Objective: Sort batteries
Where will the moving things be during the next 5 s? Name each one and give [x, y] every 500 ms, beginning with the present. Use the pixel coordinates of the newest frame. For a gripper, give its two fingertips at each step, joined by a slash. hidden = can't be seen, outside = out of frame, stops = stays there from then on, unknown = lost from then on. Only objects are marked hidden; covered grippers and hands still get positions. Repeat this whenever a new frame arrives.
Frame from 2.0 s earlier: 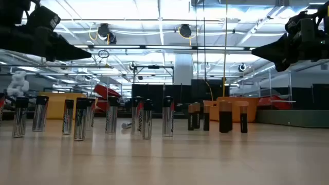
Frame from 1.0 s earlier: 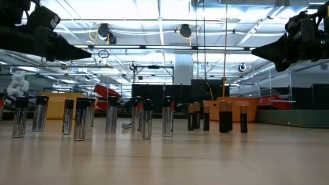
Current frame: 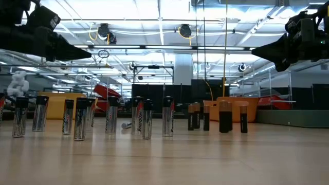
robot's left gripper: [91, 56]/[91, 55] [91, 56]/[91, 55] [91, 55]/[91, 55] [92, 50]/[92, 49] [91, 48]/[91, 48] [92, 37]/[92, 36] [93, 38]/[92, 37] [93, 41]/[93, 41] [93, 46]/[93, 45] [92, 47]/[93, 46] [91, 26]/[91, 25]
robot's right gripper: [252, 52]/[252, 52] [252, 52]/[252, 52] [252, 52]/[252, 52] [252, 48]/[252, 49] [252, 48]/[252, 48] [252, 48]/[252, 48] [251, 52]/[251, 52] [248, 45]/[248, 45] [245, 52]/[245, 54] [246, 53]/[246, 54] [238, 47]/[238, 47]

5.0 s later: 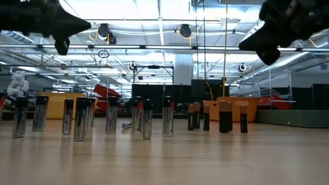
robot's left gripper: [91, 26]/[91, 25] [95, 14]/[94, 12] [94, 21]/[85, 3] [49, 32]/[37, 13] outside outside outside outside/[3, 109] outside/[3, 109] outside [0, 98]/[0, 97]
robot's right gripper: [238, 47]/[238, 47] [233, 48]/[229, 55] [246, 53]/[243, 59] [241, 46]/[243, 49] [243, 43]/[245, 45] [241, 46]/[244, 46] stops

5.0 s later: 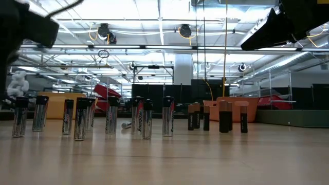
silver Energizer battery: [40, 114] [40, 114] [40, 114] [40, 114] [40, 114] [40, 114] [40, 114] [40, 114] [40, 114] [43, 113] [59, 99]
robot's left gripper: [0, 98]/[0, 97] [73, 69]/[74, 70] [79, 76]/[81, 77] [73, 94]/[75, 95] [83, 81]/[89, 82] [87, 59]/[88, 55] [65, 68]/[55, 65] [51, 87]/[31, 86] [51, 106]/[30, 111] [54, 114]/[41, 120] [58, 110]/[55, 111]
robot's right gripper: [242, 47]/[245, 48] [241, 55]/[245, 56] [243, 49]/[245, 52] [241, 44]/[243, 47] [243, 42]/[245, 45] [243, 37]/[245, 42] [244, 44]/[245, 50] [245, 42]/[246, 49] stops

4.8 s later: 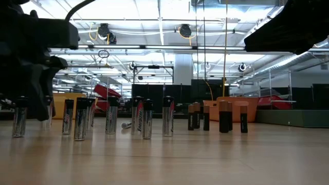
silver Energizer battery: [46, 113] [77, 78] [79, 73] [76, 79] hidden hidden hidden hidden hidden hidden hidden
slim black and copper battery: [244, 119] [244, 119] [244, 119] [244, 119] [244, 119] [244, 119] [244, 119] [244, 119] [244, 119] [243, 119] [247, 111]
robot's left gripper: [51, 117]/[48, 119] [82, 77]/[82, 78] [83, 71]/[84, 71] [76, 77]/[78, 78] [88, 71]/[90, 72] [111, 47]/[112, 45] [107, 40]/[107, 36] [106, 38]/[105, 33] stops
robot's right gripper: [246, 42]/[246, 48] [245, 42]/[246, 48] [245, 42]/[246, 48] [246, 42]/[246, 48] [248, 38]/[247, 45] [246, 67]/[246, 71] [244, 106]/[245, 104] [238, 106]/[240, 105] [237, 110]/[240, 109] [237, 114]/[238, 113] [239, 114]/[239, 114]

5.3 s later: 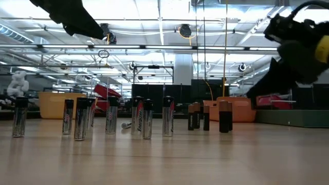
slim black and copper battery: [253, 99] [240, 79] hidden hidden hidden hidden hidden hidden hidden hidden hidden
black and copper battery: [229, 117] [229, 117] [229, 117] [229, 117] [229, 117] [229, 117] [229, 117] [228, 111] [226, 96] [222, 82] hidden
robot's left gripper: [104, 38]/[103, 33] [107, 34]/[107, 31] [109, 41]/[109, 38] [110, 40]/[110, 37] [117, 37]/[118, 33] [117, 42]/[118, 39] [117, 43]/[117, 40] [116, 43]/[117, 40] [116, 45]/[116, 43] [115, 53]/[115, 52] [112, 55]/[110, 52]
robot's right gripper: [248, 92]/[249, 92] [236, 76]/[236, 76] [225, 83]/[227, 83] [220, 65]/[223, 66] [232, 65]/[231, 68] [230, 94]/[229, 95] [222, 113]/[222, 111] [220, 121]/[221, 120] [215, 92]/[216, 91] [219, 88]/[223, 87] [212, 64]/[214, 67]

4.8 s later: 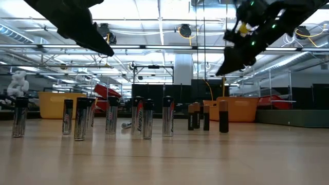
black and copper battery: [224, 117] [224, 117] [224, 117] [224, 117] [224, 117] [228, 101] [233, 85] [237, 73] hidden hidden hidden
robot's right gripper: [215, 73]/[219, 73] [220, 61]/[221, 67] [218, 84]/[219, 88] [217, 104]/[220, 104] [215, 115]/[217, 114] [229, 117]/[230, 117] [236, 82]/[237, 82] [232, 77]/[234, 77] [221, 69]/[225, 69] [208, 49]/[207, 54] [205, 88]/[205, 90]

